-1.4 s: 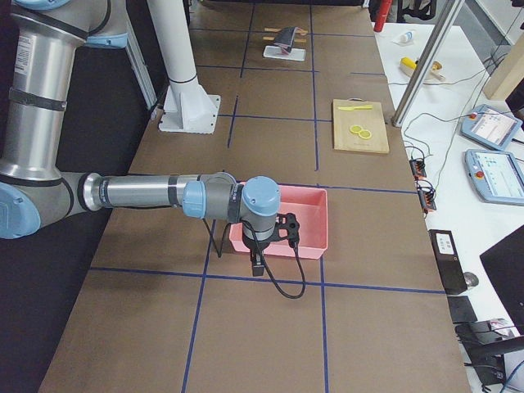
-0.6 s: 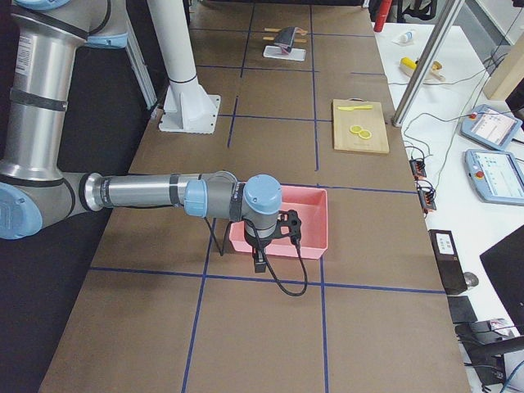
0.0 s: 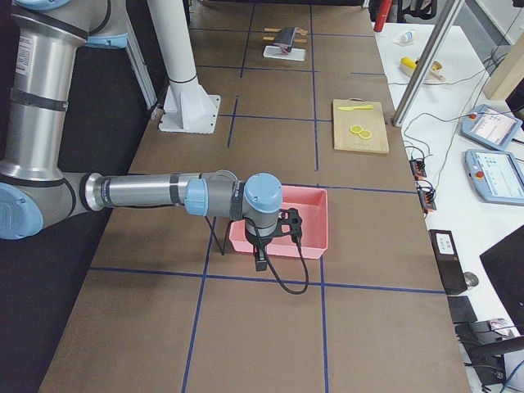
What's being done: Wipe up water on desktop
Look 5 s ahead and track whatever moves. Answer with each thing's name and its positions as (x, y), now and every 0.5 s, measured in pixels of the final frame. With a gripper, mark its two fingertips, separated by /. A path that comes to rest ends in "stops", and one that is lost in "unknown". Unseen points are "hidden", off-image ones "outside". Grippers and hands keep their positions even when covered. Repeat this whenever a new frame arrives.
gray and pink cloth: (285, 39) (285, 39) (285, 39) (285, 39) (285, 39) (286, 39) (287, 38) (290, 38) (294, 45) (299, 52) (295, 61)
robot's left gripper: outside outside/(300, 3) (298, 13)/(297, 19) (294, 22)/(292, 29) (293, 27)/(291, 31) (292, 29)/(292, 30) (292, 28)/(292, 29) (295, 28)/(295, 28) (302, 28)/(302, 28) (303, 36)/(303, 36) (300, 45)/(300, 45)
robot's right gripper: (256, 237)/(259, 265) (256, 234)/(259, 262) (256, 234)/(258, 262) (255, 235)/(258, 263) (255, 236)/(257, 264) (255, 237)/(257, 265) (255, 236)/(258, 264) (263, 221)/(269, 248) (283, 185)/(296, 207) (289, 158)/(306, 175) (288, 128)/(305, 140)

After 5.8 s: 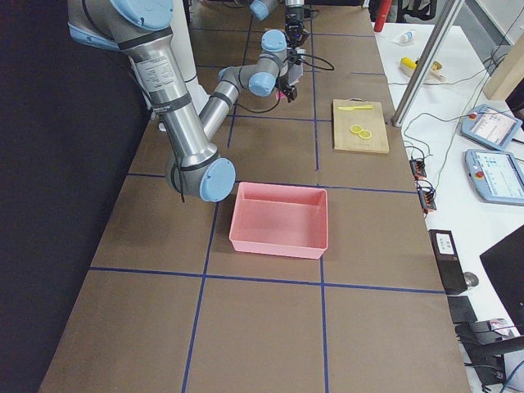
gray and pink cloth: (290, 75) (285, 78) (281, 79) (278, 79) (278, 80) (278, 80) (279, 83) (281, 89) (281, 97) (281, 108) (280, 115)
robot's left gripper: (293, 59)/(293, 59) (290, 62)/(290, 62) (282, 63)/(282, 63) (279, 62)/(279, 62) (278, 61)/(279, 61) (278, 61)/(279, 61) (277, 61)/(280, 61) (273, 59)/(287, 58) (277, 58)/(287, 59) (283, 50)/(285, 54) (288, 25)/(285, 32)
robot's right gripper: (273, 91)/(289, 101) (266, 80)/(282, 89) (266, 79)/(282, 88) (267, 80)/(282, 88) (273, 82)/(277, 85) (276, 84)/(276, 84) (277, 85)/(278, 86) (278, 88)/(279, 89) (281, 102)/(281, 103) (282, 112)/(282, 113) (280, 118)/(280, 119)

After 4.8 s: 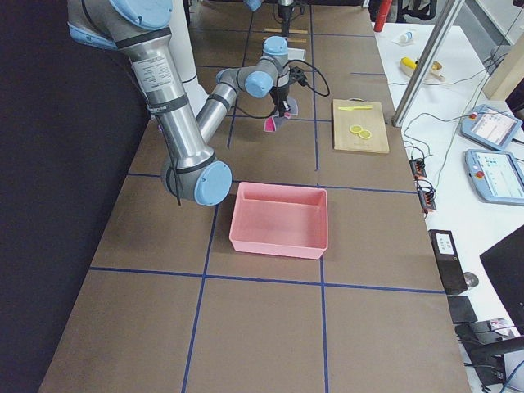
gray and pink cloth: (281, 114) (280, 116) (278, 123) (272, 141) (267, 160) (269, 143) (273, 117) (274, 114) (273, 132) (271, 150) (273, 148)
robot's left gripper: (286, 39)/(284, 45) (289, 9)/(285, 17) outside stops
robot's right gripper: (281, 115)/(282, 116) (279, 120)/(279, 120) (278, 121)/(278, 122) (274, 144)/(274, 145) (265, 166)/(265, 167) (271, 148)/(271, 149) (274, 115)/(274, 116) (274, 113)/(274, 114) (271, 141)/(271, 141) (268, 166)/(268, 167) (269, 151)/(269, 152)

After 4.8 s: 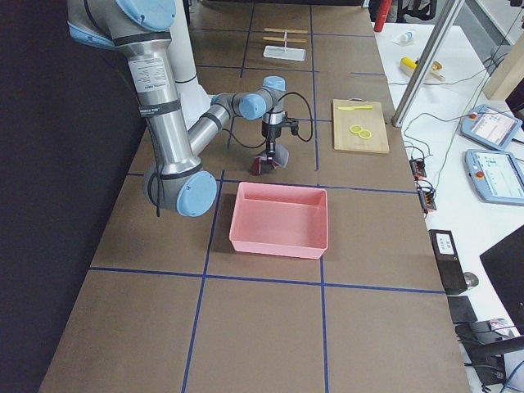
gray and pink cloth: (270, 160) (275, 133) (280, 107) (285, 107) (289, 116) (284, 151) (279, 186) (274, 220) stops
robot's right gripper: (269, 162)/(269, 163) (272, 132)/(272, 133) (279, 107)/(278, 107) (280, 100)/(280, 100) (288, 120)/(288, 121) (286, 160)/(286, 161) (278, 180)/(279, 182) (275, 177)/(278, 191) (271, 194)/(277, 218) (251, 235)/(256, 263) (254, 243)/(254, 272)

